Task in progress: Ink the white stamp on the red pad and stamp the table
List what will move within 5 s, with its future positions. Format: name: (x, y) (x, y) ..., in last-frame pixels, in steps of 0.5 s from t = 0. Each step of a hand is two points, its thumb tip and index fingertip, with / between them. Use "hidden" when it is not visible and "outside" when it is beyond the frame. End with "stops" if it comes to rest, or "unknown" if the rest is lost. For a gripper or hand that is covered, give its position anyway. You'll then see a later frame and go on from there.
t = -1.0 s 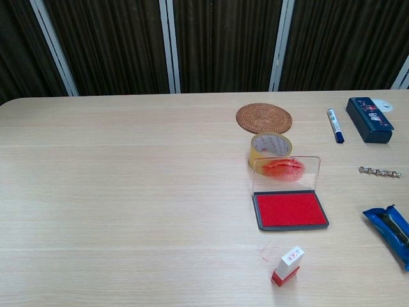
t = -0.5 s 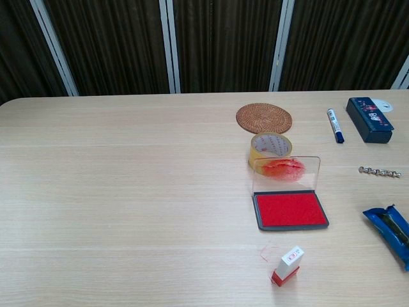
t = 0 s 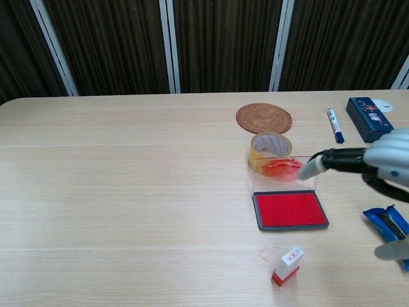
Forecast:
white stamp with red base: (288, 266) (288, 266) (288, 266) (288, 266) (288, 266) (288, 269) (280, 221) (294, 193) (301, 190) (300, 194) (300, 201)
grey robot hand: (377, 253)/(300, 176) (311, 273)/(265, 237) (309, 277)/(269, 248) (304, 276)/(273, 255) (298, 272)/(272, 254) (291, 271)/(277, 261) (283, 219)/(270, 210) (295, 191)/(286, 183) (300, 187)/(293, 180) (299, 192)/(293, 185) (299, 199)/(292, 191)

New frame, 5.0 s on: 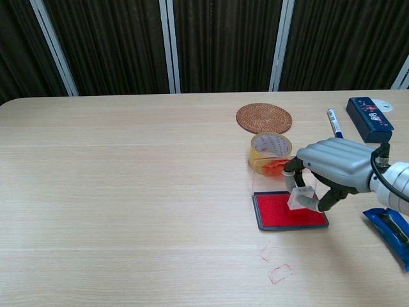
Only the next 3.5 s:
white stamp with red base: (300, 201) (301, 201) (296, 199) (290, 222) (280, 249) (286, 249) stops
grey robot hand: (299, 199)/(292, 191) (301, 199)/(294, 191) (298, 196)/(289, 188) (293, 221)/(281, 212) (284, 249)/(271, 240) (289, 253)/(267, 235) (293, 254)/(263, 230) (362, 211)/(311, 148)

